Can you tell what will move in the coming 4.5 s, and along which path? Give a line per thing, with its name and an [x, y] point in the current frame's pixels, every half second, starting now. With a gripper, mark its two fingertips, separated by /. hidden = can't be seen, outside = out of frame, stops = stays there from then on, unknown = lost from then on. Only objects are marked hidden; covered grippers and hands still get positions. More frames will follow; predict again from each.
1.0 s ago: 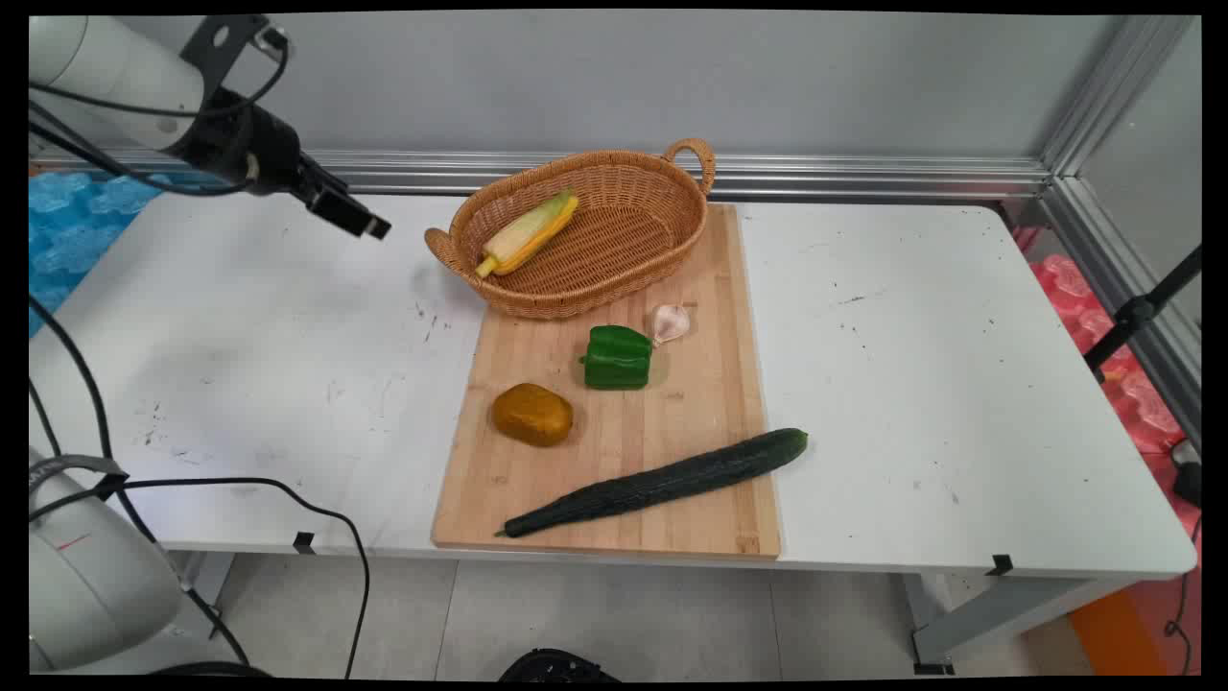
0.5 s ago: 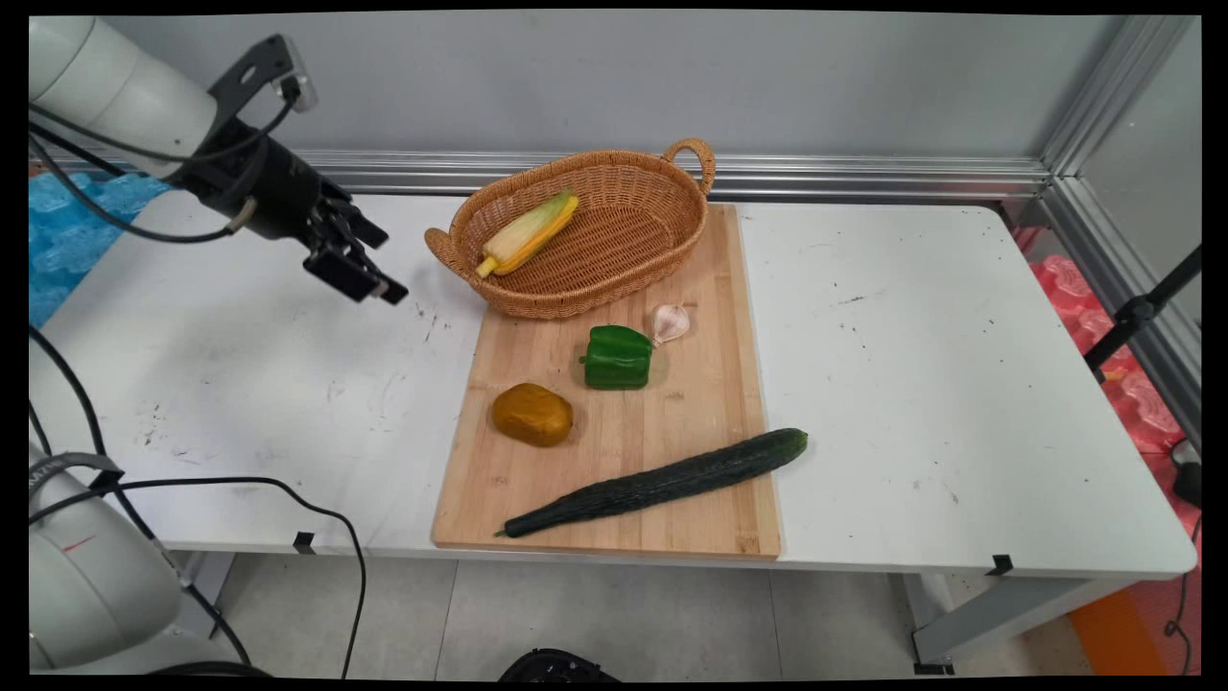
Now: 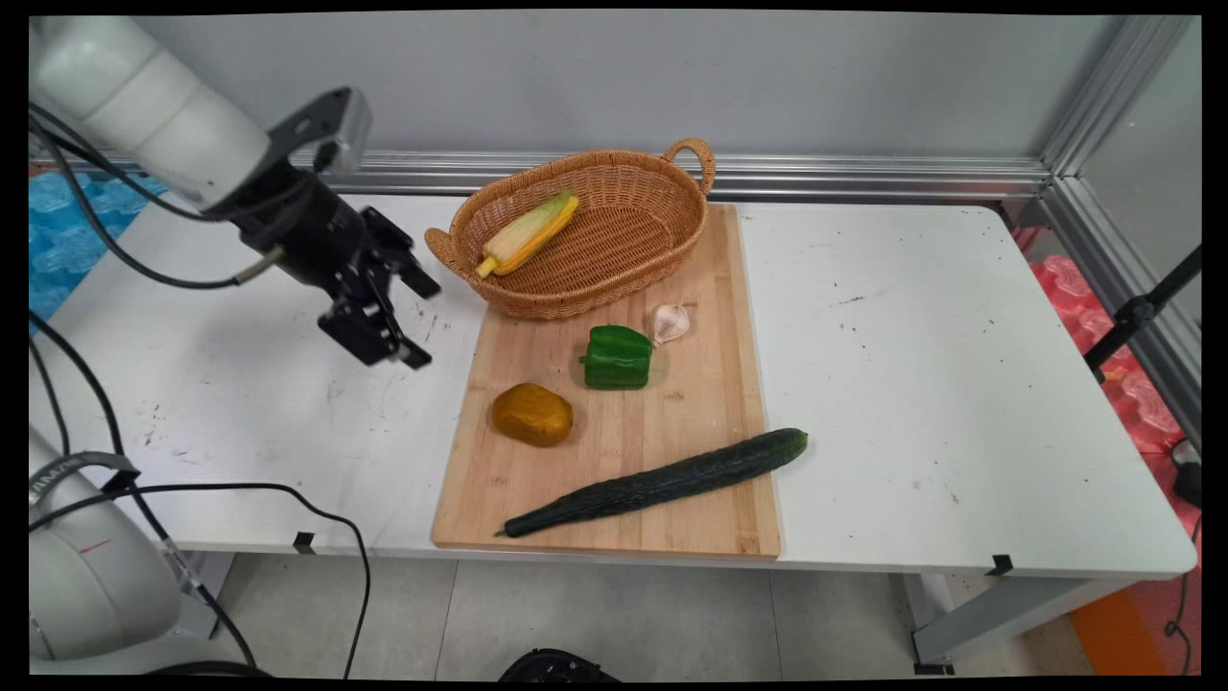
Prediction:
brown potato: [531, 415] [531, 415] [531, 415] [529, 411] [522, 400] [525, 347] [541, 249] [564, 203] [592, 192] [620, 181]
gripper: [424, 363]/[434, 292] [456, 393]/[476, 324] [487, 423]/[519, 357] [509, 439]/[544, 376] [510, 424]/[536, 371] [521, 370]/[534, 325] [544, 270]/[541, 231] [571, 222]/[561, 189] [601, 207]/[590, 180] [631, 193]/[620, 171]

